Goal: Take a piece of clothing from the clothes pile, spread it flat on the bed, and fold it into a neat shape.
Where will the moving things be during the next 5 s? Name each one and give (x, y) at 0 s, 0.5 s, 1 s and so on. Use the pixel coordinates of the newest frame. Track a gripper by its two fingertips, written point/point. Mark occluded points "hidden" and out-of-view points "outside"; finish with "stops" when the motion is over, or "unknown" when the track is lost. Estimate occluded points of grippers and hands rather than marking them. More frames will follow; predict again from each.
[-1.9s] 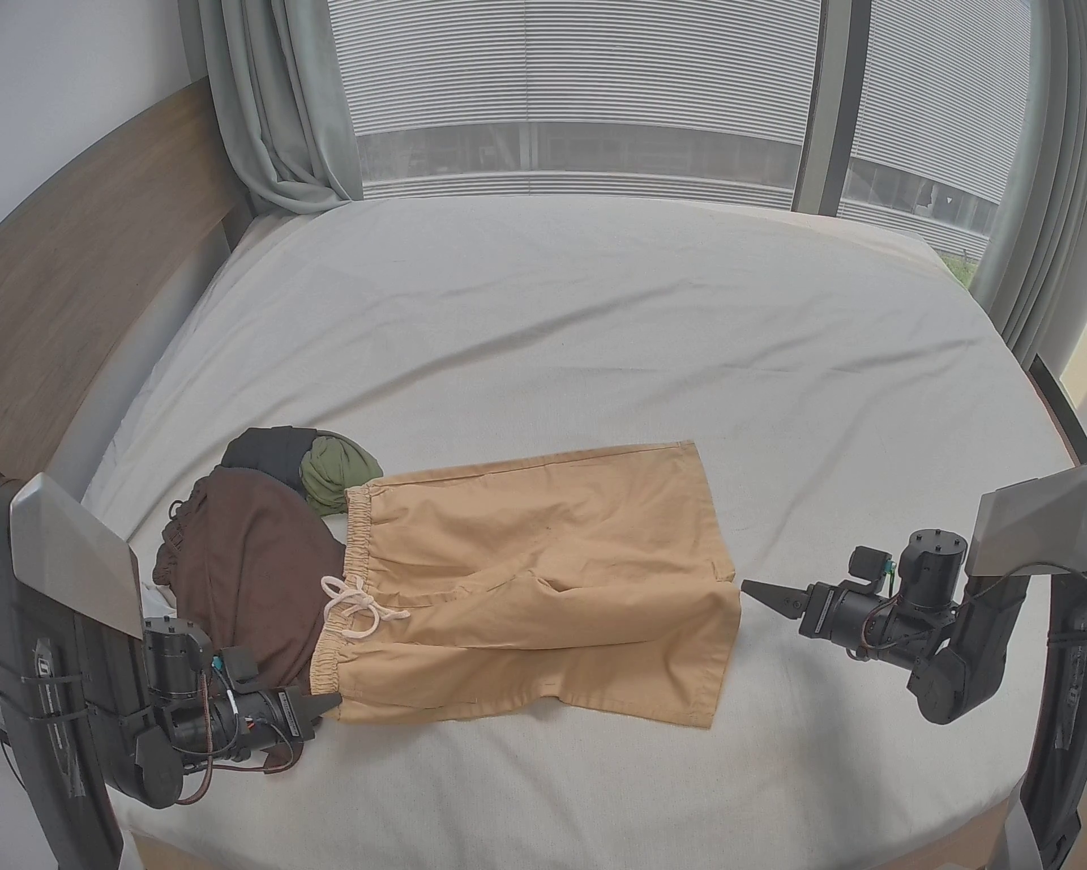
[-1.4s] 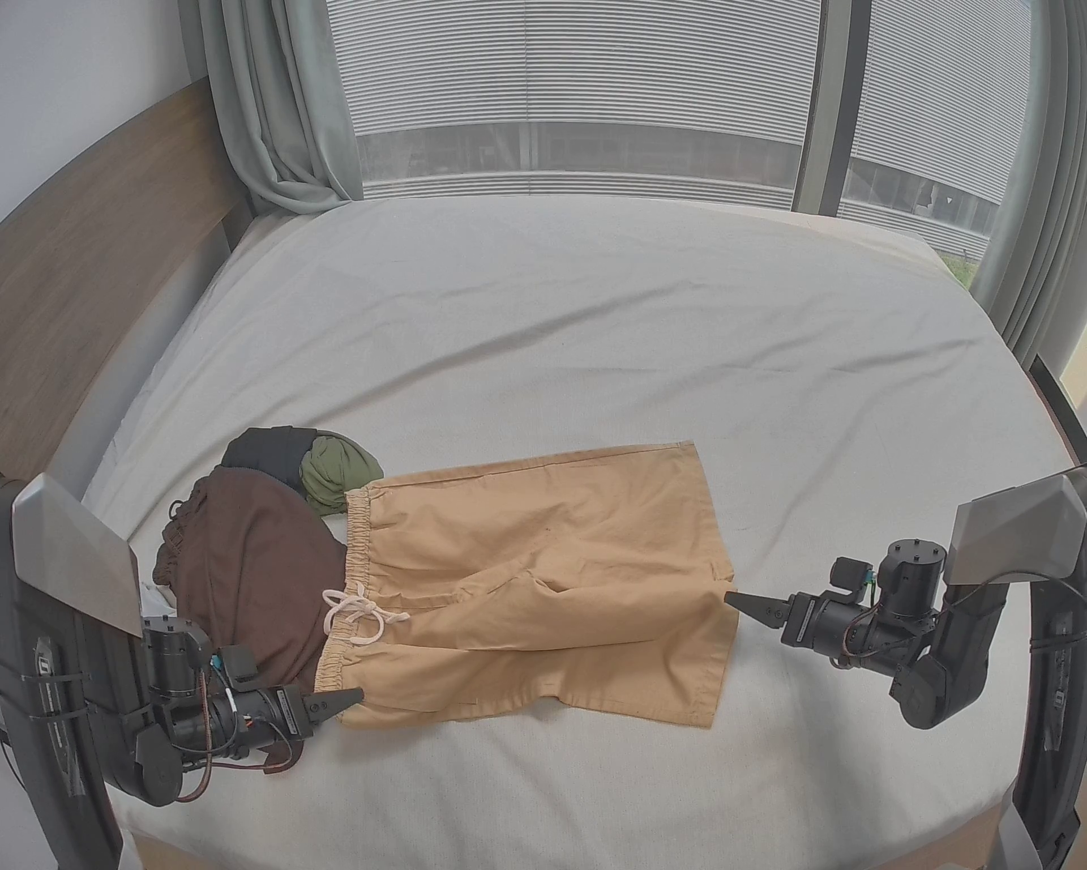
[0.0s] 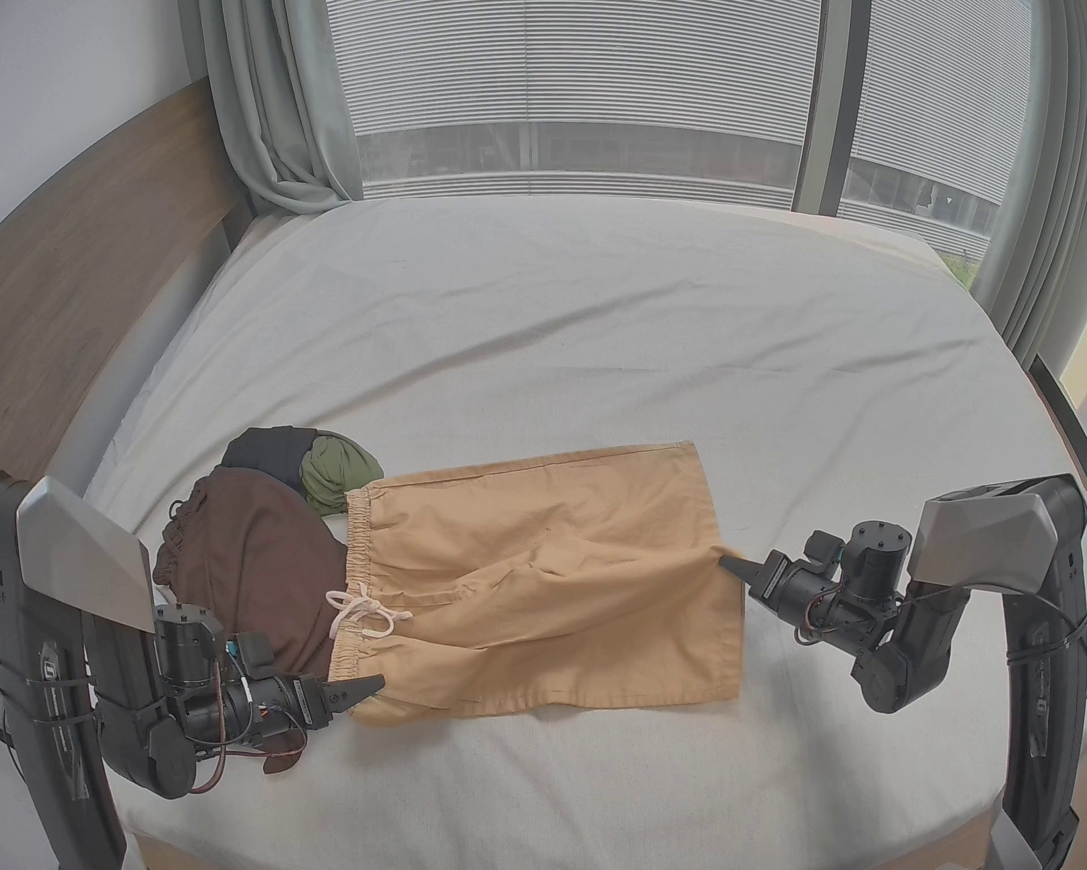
tan drawstring shorts: (543, 586) (549, 585) (549, 585) (549, 585) (549, 585) (549, 585) (549, 587) (549, 590) (549, 618) (550, 630) (550, 633)
robot's left gripper: (328, 678)/(380, 679) (328, 687)/(381, 687) (341, 689)/(393, 688) (362, 682)/(394, 679) (372, 675)/(377, 675) (373, 673)/(378, 673) (373, 673)/(377, 672) (368, 671)/(372, 670) (348, 709)/(353, 709) (349, 732)/(353, 732) (323, 734)/(371, 729)
robot's right gripper: (725, 557)/(727, 558) (736, 553)/(739, 555) (721, 563)/(762, 579) (721, 572)/(763, 587) (723, 614)/(770, 618) (717, 659)/(763, 656) (706, 678)/(748, 672) (732, 687)/(735, 687) (756, 723)/(759, 722) (756, 739)/(759, 738) (737, 746)/(774, 737)

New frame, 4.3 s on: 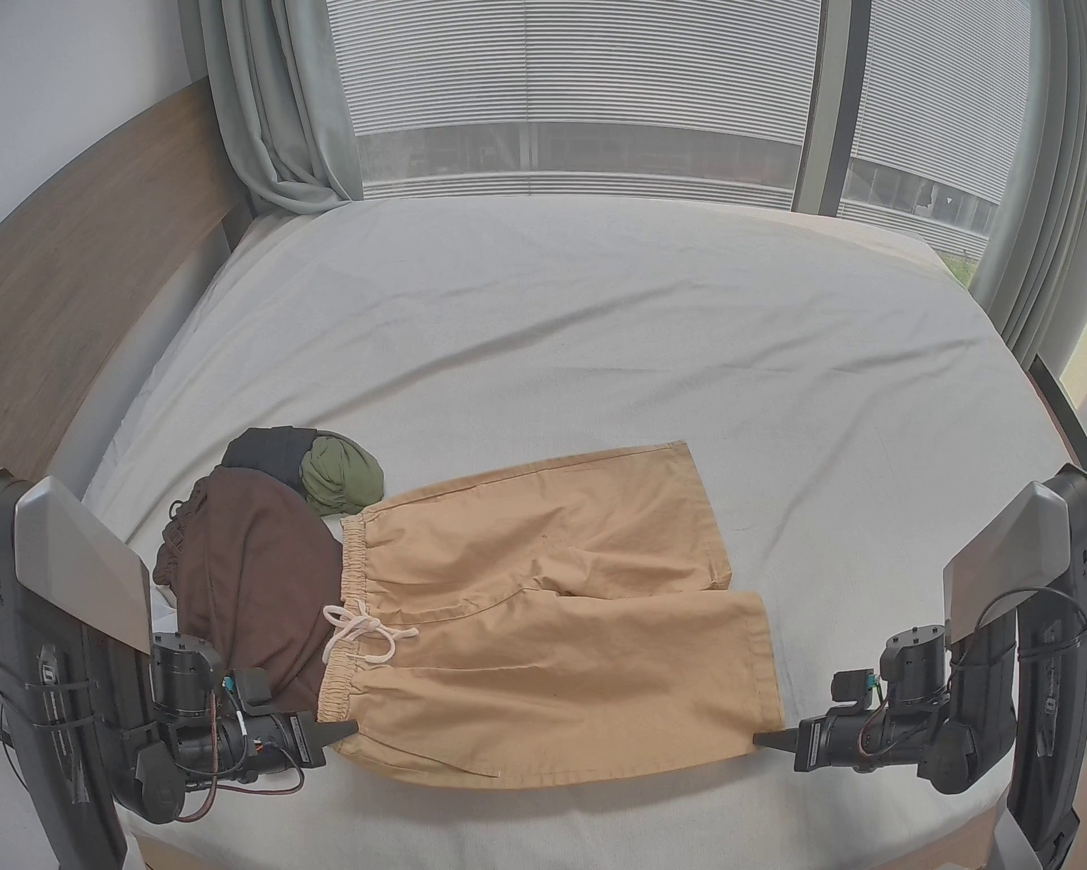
robot's left gripper: (349, 724)/(354, 724) (341, 734)/(354, 733) (307, 724)/(358, 716) (310, 722)/(360, 715) (313, 723)/(362, 716) (312, 723)/(361, 717) (312, 724)/(361, 717) (313, 726)/(362, 719) (317, 732)/(366, 725) (326, 749)/(375, 742) (332, 753)/(382, 748)
robot's right gripper: (757, 734)/(760, 733) (754, 741)/(760, 739) (735, 723)/(782, 713) (728, 596)/(766, 609) (708, 585)/(743, 603) (730, 583)/(732, 584) (740, 580)/(743, 581) (726, 583)/(754, 593) (731, 566)/(770, 580) (733, 559)/(771, 573) (733, 556)/(771, 570)

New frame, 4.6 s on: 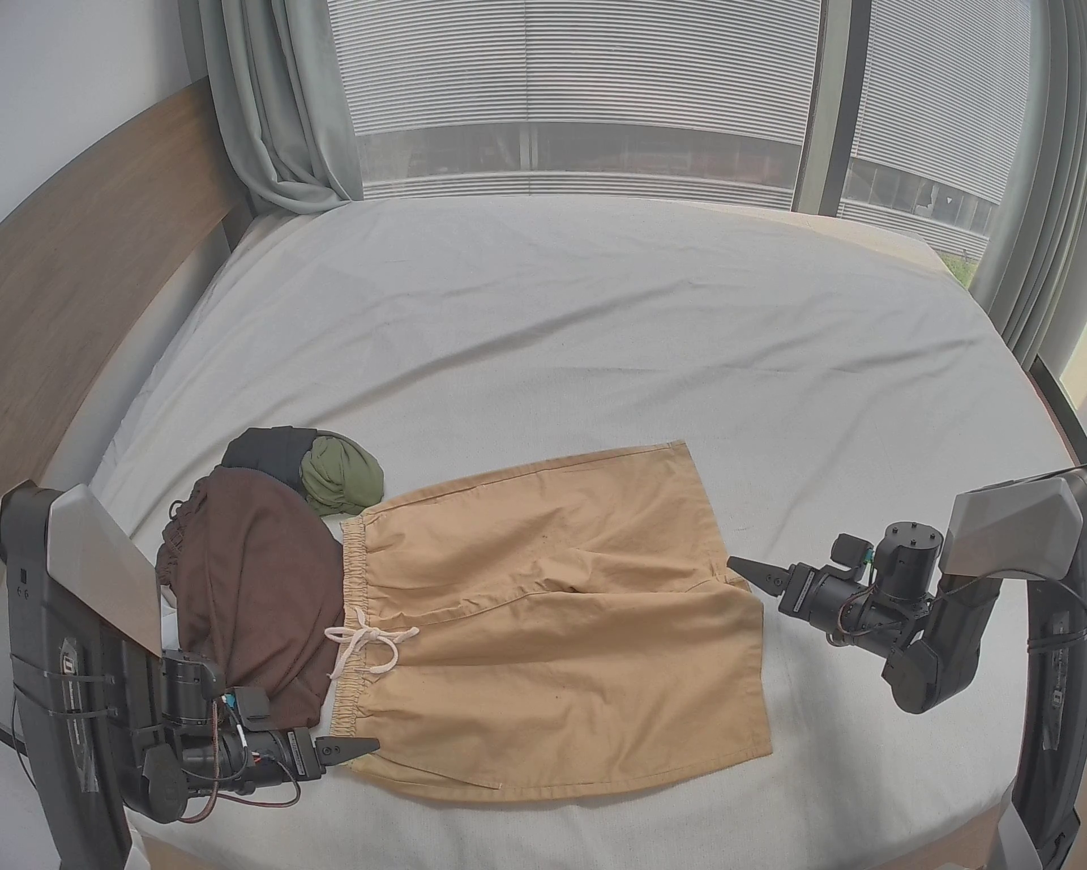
robot's left gripper: (326, 750)/(376, 744) (332, 753)/(383, 748) (353, 748)/(357, 748) (352, 748)/(356, 748) (352, 748)/(356, 748) (352, 748)/(356, 747) (352, 749)/(356, 748) (353, 746)/(357, 746) (345, 741)/(349, 740) (348, 739)/(351, 739) (338, 683)/(341, 682)
robot's right gripper: (733, 558)/(771, 572) (733, 555)/(772, 569) (736, 555)/(774, 569) (729, 651)/(775, 647) (729, 717)/(778, 706) (721, 744)/(771, 732) (735, 740)/(754, 737) (747, 737)/(749, 736) (761, 758)/(764, 757) (761, 757)/(763, 756) (758, 654)/(760, 654)

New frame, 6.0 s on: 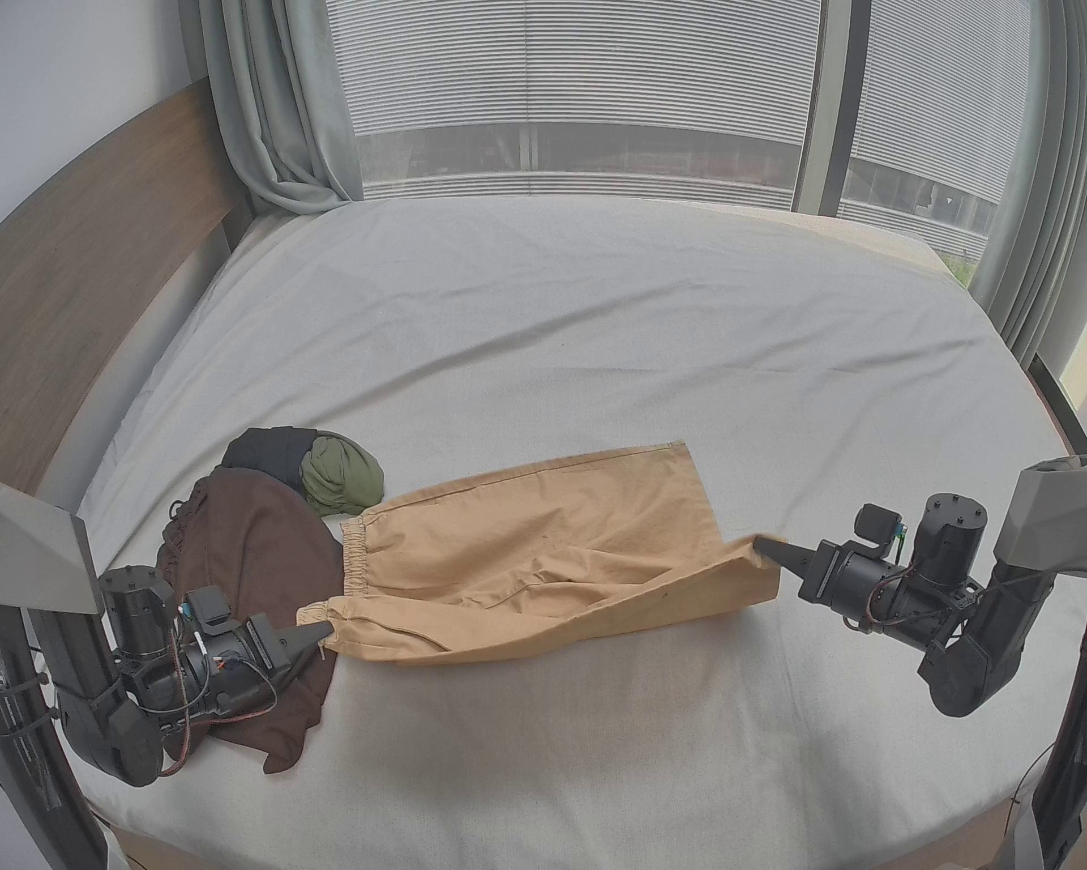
tan drawstring shorts: (549, 569) (548, 558) (547, 551) (543, 542) (542, 539) (542, 540) (542, 542) (538, 543) stops
robot's left gripper: (325, 628)/(328, 626) (318, 602)/(320, 599) (314, 585)/(316, 582) (311, 564)/(313, 561) (311, 549)/(314, 546) (315, 540)/(317, 536) (327, 539)/(330, 536) (330, 538)/(332, 535) (306, 542)/(338, 497) (321, 520)/(351, 477) (317, 530)/(361, 506)
robot's right gripper: (759, 539)/(761, 540) (750, 498)/(752, 499) (739, 469)/(741, 470) (728, 441)/(730, 442) (728, 433)/(730, 434) (715, 425)/(717, 426) (698, 439)/(700, 440) (695, 438)/(698, 439) (675, 428)/(719, 453) (685, 480)/(732, 501) (704, 529)/(749, 547)

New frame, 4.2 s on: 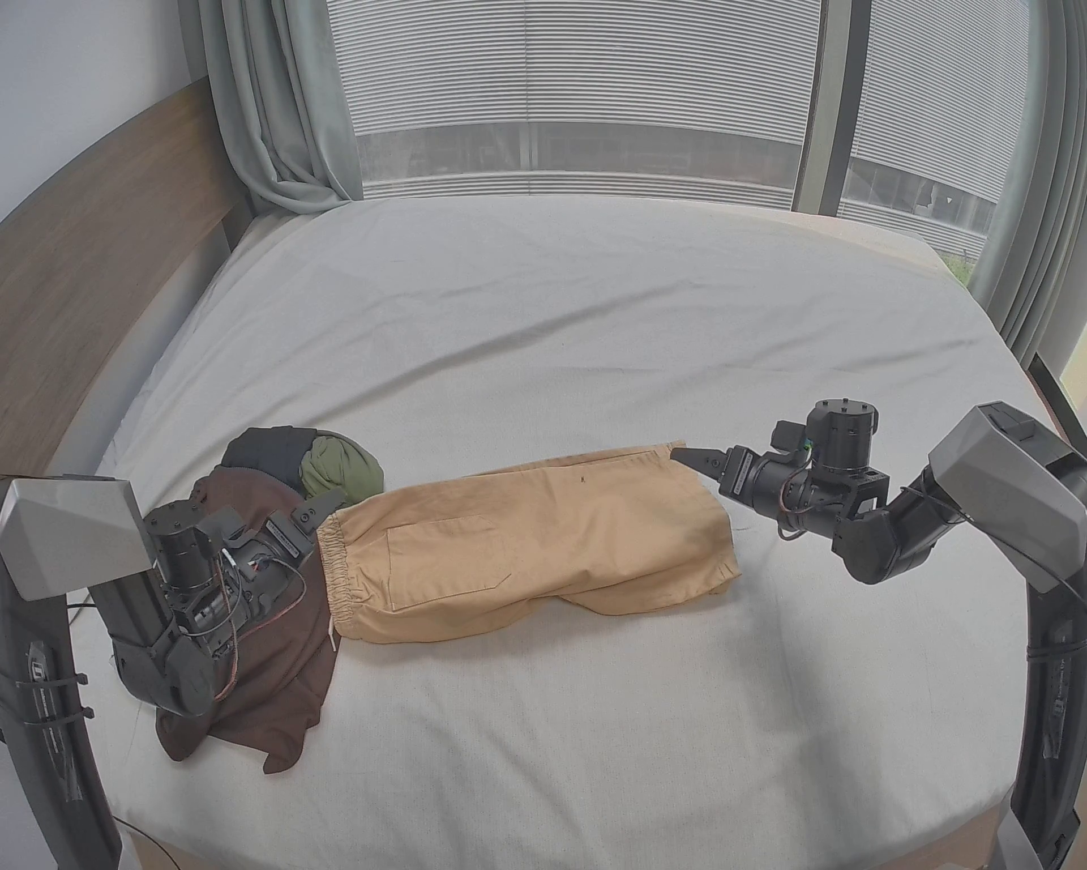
tan drawstring shorts: (532, 544) (532, 544) (532, 544) (532, 544) (532, 544) (532, 544) (534, 547) (545, 555) (579, 574) (597, 590) (608, 600)
robot's left gripper: (308, 538)/(341, 493) (319, 518)/(351, 478) (318, 535)/(363, 512) (321, 538)/(366, 515) (321, 538)/(367, 516) (322, 540)/(367, 517) (324, 546)/(370, 523) (327, 552)/(372, 529) (330, 558)/(375, 535) (344, 567)/(390, 546) (356, 579)/(403, 560)
robot's right gripper: (675, 450)/(721, 473) (693, 505)/(740, 524) (705, 546)/(750, 564) (692, 571)/(737, 587) (665, 554)/(704, 579) (660, 544)/(697, 570) (685, 557)/(689, 560) (713, 586)/(717, 589) (765, 600)/(770, 602) (788, 646)/(794, 647) (770, 659)/(819, 671)

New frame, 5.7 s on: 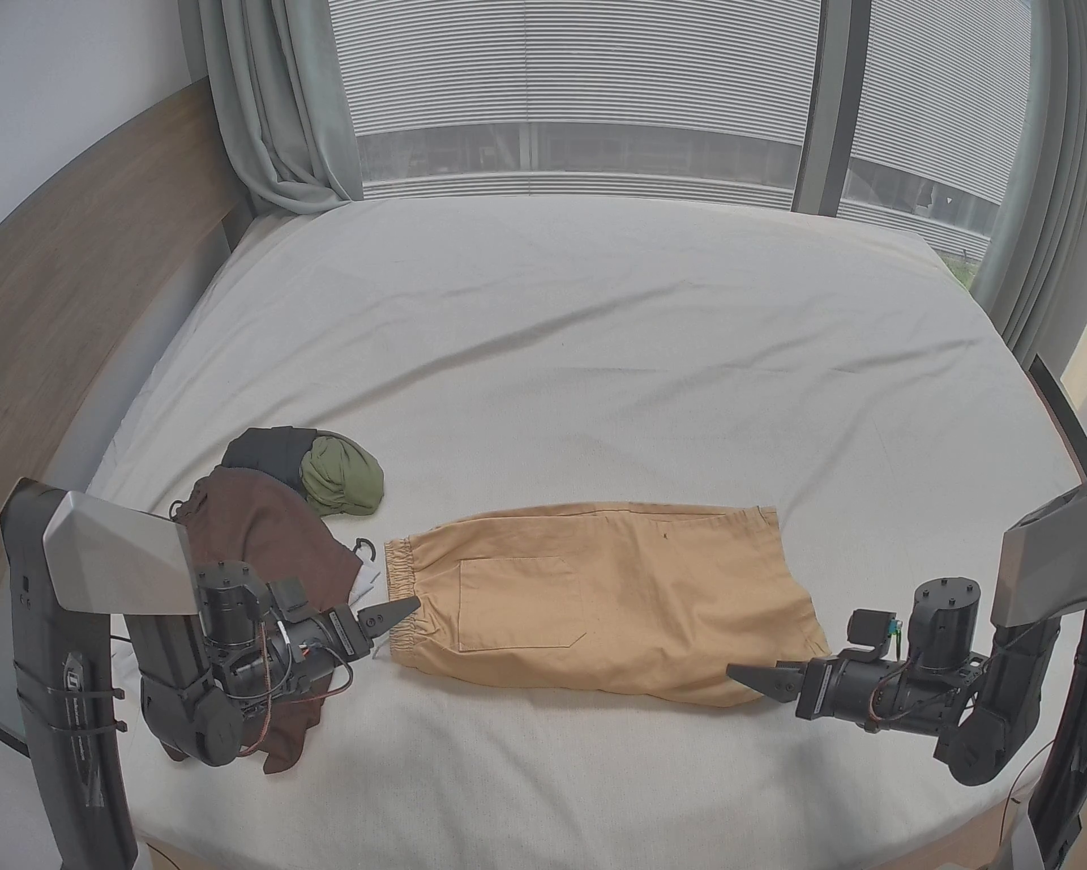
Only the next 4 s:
tan drawstring shorts: (608, 600) (608, 600) (608, 600) (608, 600) (607, 599) (596, 597) (570, 598) (552, 598) (581, 596)
robot's left gripper: (369, 618)/(415, 599) (385, 642)/(430, 621) (414, 618)/(457, 594) (419, 607)/(455, 586) (433, 597)/(437, 594) (423, 570)/(427, 567) (387, 568)/(391, 565) (374, 553)/(377, 549) (439, 526)/(443, 522)
robot's right gripper: (733, 668)/(781, 664) (726, 656)/(774, 653) (724, 655)/(773, 652) (723, 654)/(771, 651) (724, 619)/(771, 622) (739, 620)/(785, 630) (735, 634)/(782, 643) (734, 634)/(781, 643) (736, 625)/(782, 634)

